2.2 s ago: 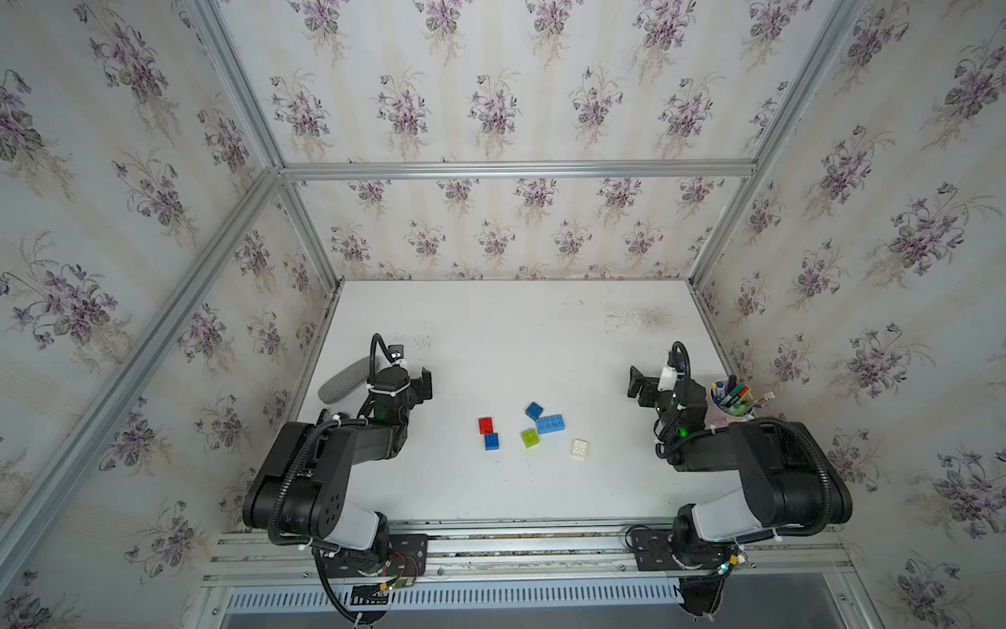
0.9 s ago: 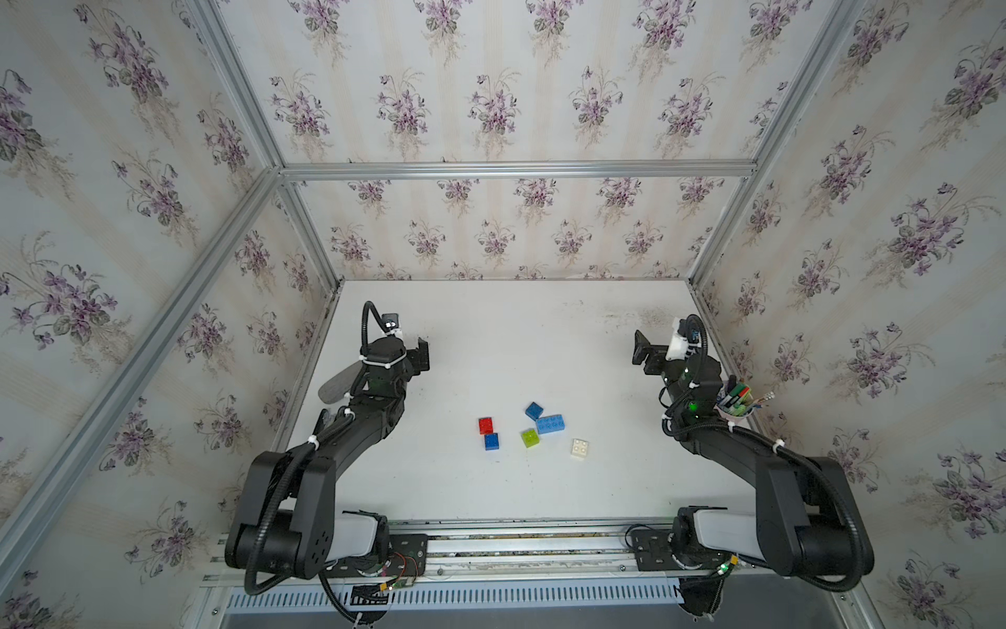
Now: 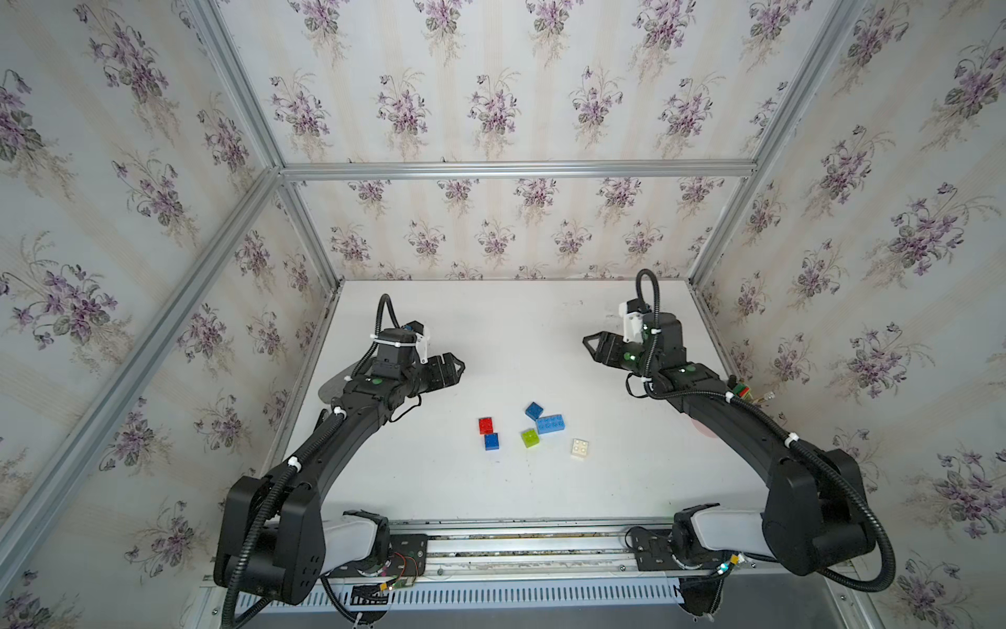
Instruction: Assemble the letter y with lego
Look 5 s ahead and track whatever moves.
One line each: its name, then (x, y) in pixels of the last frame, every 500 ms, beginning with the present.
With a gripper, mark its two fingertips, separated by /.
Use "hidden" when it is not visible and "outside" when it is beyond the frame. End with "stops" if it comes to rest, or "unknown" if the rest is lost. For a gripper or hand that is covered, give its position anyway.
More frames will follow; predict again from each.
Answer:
red square lego brick: (486, 425) (486, 425) (486, 425) (486, 425) (486, 425) (486, 425) (487, 426) (487, 428) (489, 426) (508, 403) (513, 400)
robot's left gripper: (437, 374)/(464, 366) (474, 407)/(490, 405) (478, 432)/(496, 431) (474, 437)/(492, 437) (474, 438)/(492, 437) (474, 438)/(492, 437) (472, 437)/(493, 435) (479, 423)/(498, 422) (482, 423)/(495, 423) (503, 400)/(514, 399) (503, 397)/(525, 395)
robot's right gripper: (585, 339)/(604, 343) (540, 394)/(559, 391) (525, 407)/(545, 400) (520, 415)/(537, 407) (523, 415)/(534, 409) (523, 413)/(532, 408) (524, 405)/(533, 401) (542, 401)/(551, 398) (551, 401)/(561, 398) stops

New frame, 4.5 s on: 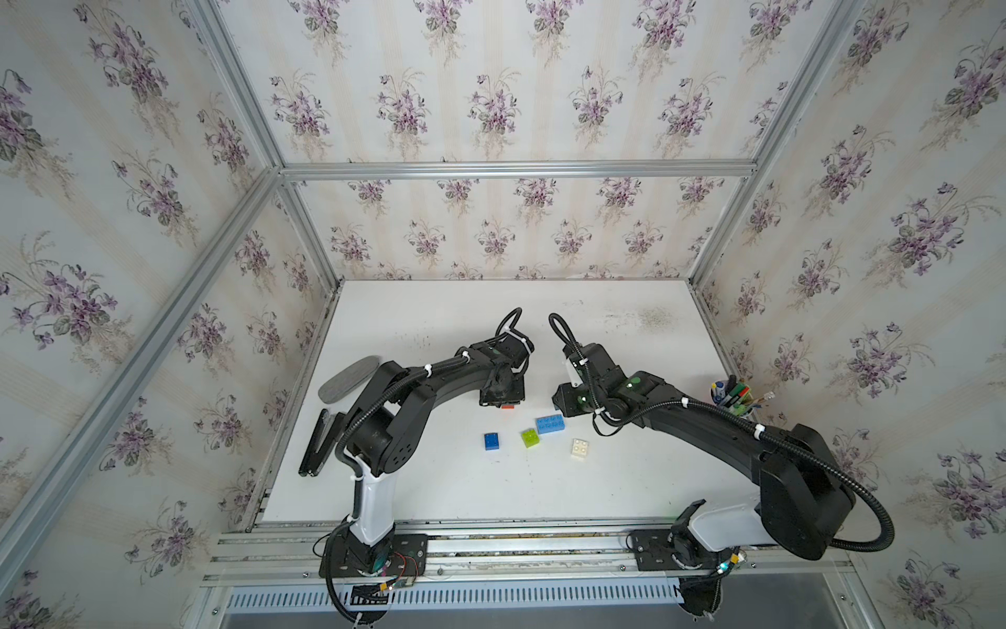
robot's left gripper: (503, 400)/(514, 399) (503, 397)/(525, 395) (512, 401)/(532, 399) (475, 409)/(498, 406) (464, 410)/(486, 406) stops
robot's right gripper: (556, 399)/(565, 396) (555, 399)/(564, 397) (552, 396)/(562, 394) (529, 391)/(539, 389) (519, 395)/(529, 393) stops

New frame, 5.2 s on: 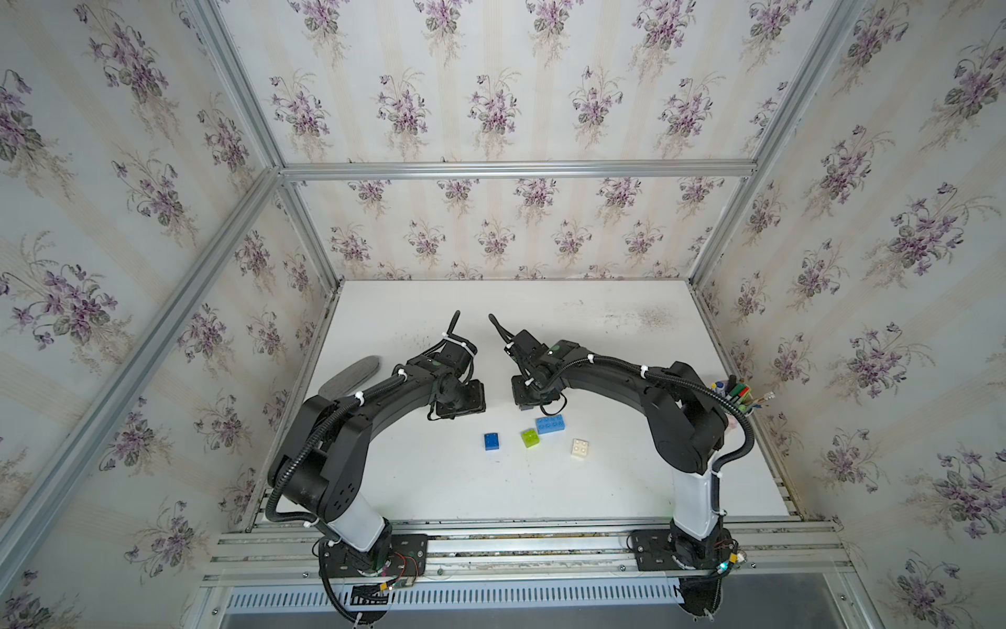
dark blue square lego brick: (525, 403) (518, 389) (514, 381) stops
cream lego brick: (578, 450) (578, 450) (578, 450) (578, 450) (578, 450) (578, 448) (573, 428) (568, 404) (565, 414) stops
robot's left gripper: (463, 411)/(485, 407) (462, 411)/(484, 406) (461, 411)/(483, 406) (477, 407)/(500, 403) (503, 419)/(525, 422) (502, 422)/(524, 425) (500, 421)/(522, 425) stops
robot's right gripper: (523, 403)/(532, 401) (519, 395)/(528, 393) (508, 378)/(523, 375) (536, 384)/(555, 383) (568, 431)/(588, 434) (574, 442)/(587, 445) (569, 428)/(578, 429) (562, 399)/(571, 398) (560, 411)/(569, 410) stops

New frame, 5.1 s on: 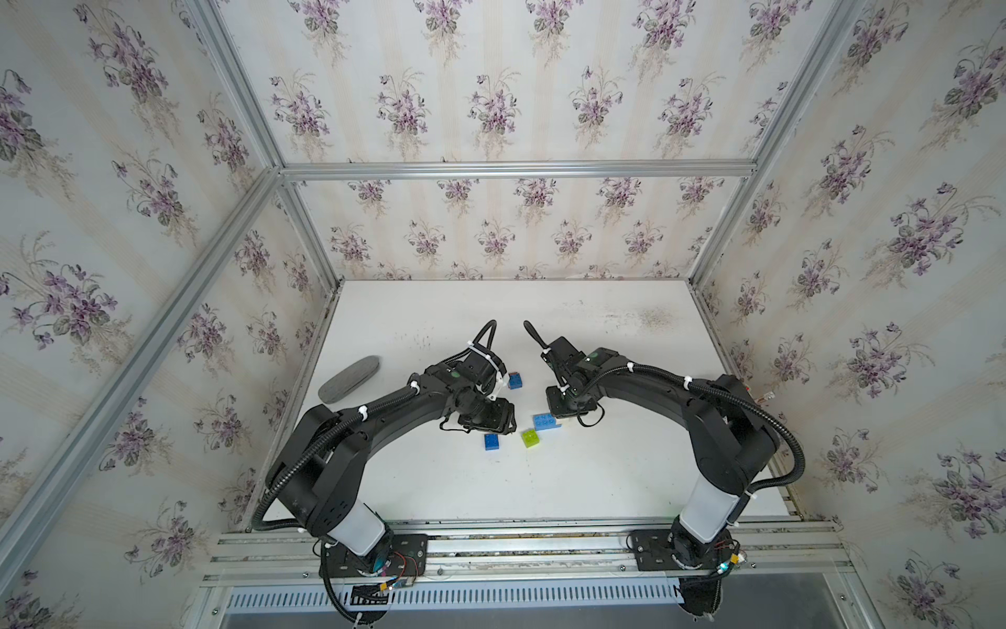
lime green square lego brick: (530, 437) (530, 437) (530, 437) (530, 437) (530, 437) (530, 437) (534, 440) (533, 440) (530, 442) (528, 436) (530, 399)
robot's left gripper: (493, 426)/(515, 429) (493, 423)/(516, 426) (494, 419)/(517, 422) (504, 420)/(527, 422) (515, 433)/(539, 435) (519, 435)/(542, 436) (526, 435)/(541, 435) (524, 433)/(542, 435) (522, 436)/(538, 439) (524, 431)/(536, 433) (526, 395)/(538, 397)
robot's right gripper: (556, 416)/(565, 414) (557, 404)/(566, 404) (551, 388)/(569, 390) (577, 390)/(595, 394) (588, 395)/(605, 400) stops

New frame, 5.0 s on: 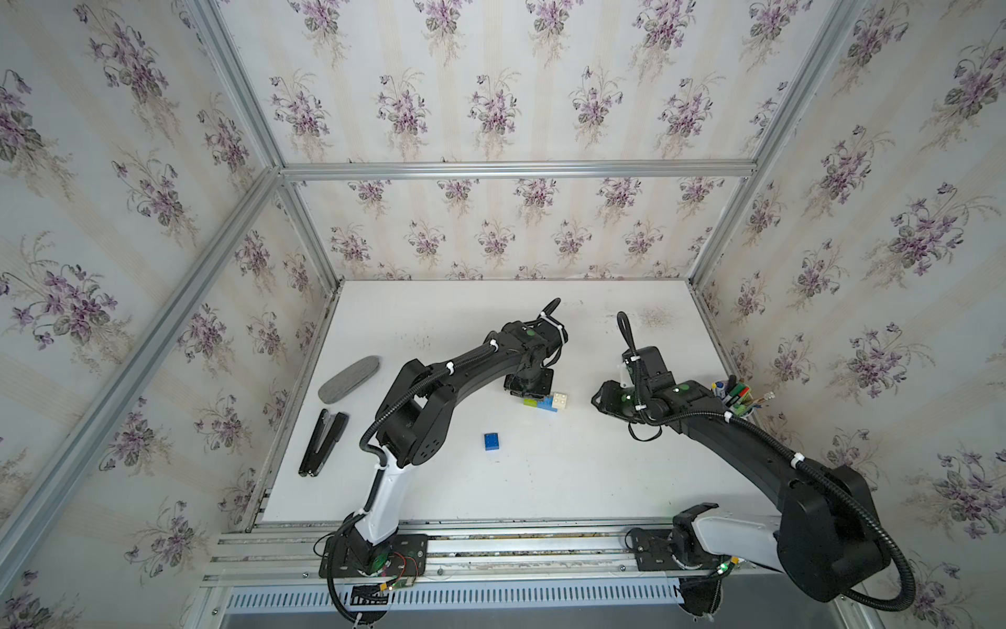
robot's left gripper: (526, 395)/(538, 397) (529, 395)/(540, 397) (528, 393)/(540, 395) (528, 393)/(540, 395) (527, 398)/(539, 400) (529, 397)/(540, 400) (534, 399)/(553, 403) (521, 393)/(544, 399) (479, 425)/(505, 430) (480, 438)/(507, 440) (495, 437)/(505, 439)
robot's right gripper: (594, 400)/(608, 404) (594, 399)/(609, 404) (595, 398)/(609, 403) (595, 397)/(610, 402) (595, 398)/(610, 403) (595, 398)/(610, 404) (595, 398)/(610, 403) (588, 391)/(602, 395) (549, 407)/(561, 405) stops

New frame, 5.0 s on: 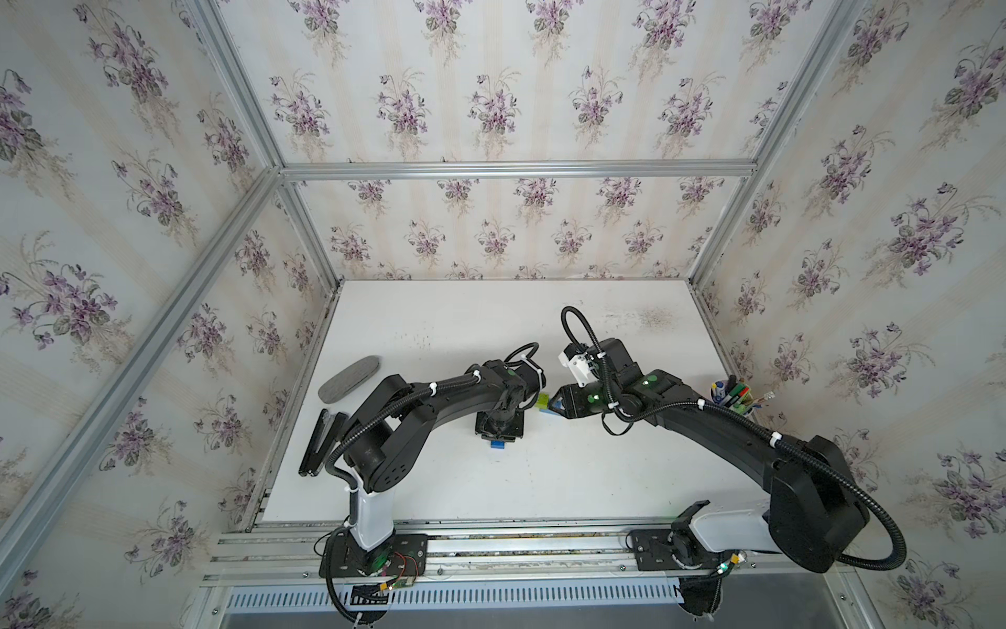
blue square lego brick: (498, 442) (509, 425) stops
long light blue lego brick: (553, 407) (553, 407) (553, 407) (553, 408) (551, 415) (549, 418) (550, 420) (552, 421) (540, 411) (517, 403) (509, 409)
lime green square lego brick: (541, 403) (541, 403) (541, 403) (541, 403) (542, 403) hidden hidden hidden hidden (508, 390) (500, 399)
cream lego brick: hidden hidden (567, 406) (567, 408) (562, 421) (552, 426) (555, 428) (558, 426) (548, 417) (530, 411) (522, 417)
robot's left gripper: (493, 439)/(504, 440) (505, 419)/(517, 422) (492, 424)/(515, 430) (490, 418)/(515, 425) (474, 419)/(501, 423) (465, 424)/(492, 427) (462, 425)/(489, 428) (461, 426)/(488, 428) (456, 431)/(484, 431) (459, 451)/(486, 446) (459, 466)/(485, 458)
robot's right gripper: (550, 405)/(562, 402) (555, 402)/(568, 399) (551, 384)/(570, 384) (545, 393)/(562, 393) (538, 414)/(556, 412) (539, 414)/(553, 410) (540, 417)/(554, 413) (541, 420)/(553, 416) (530, 407)/(540, 403) (509, 405)/(517, 398) (505, 414)/(512, 405)

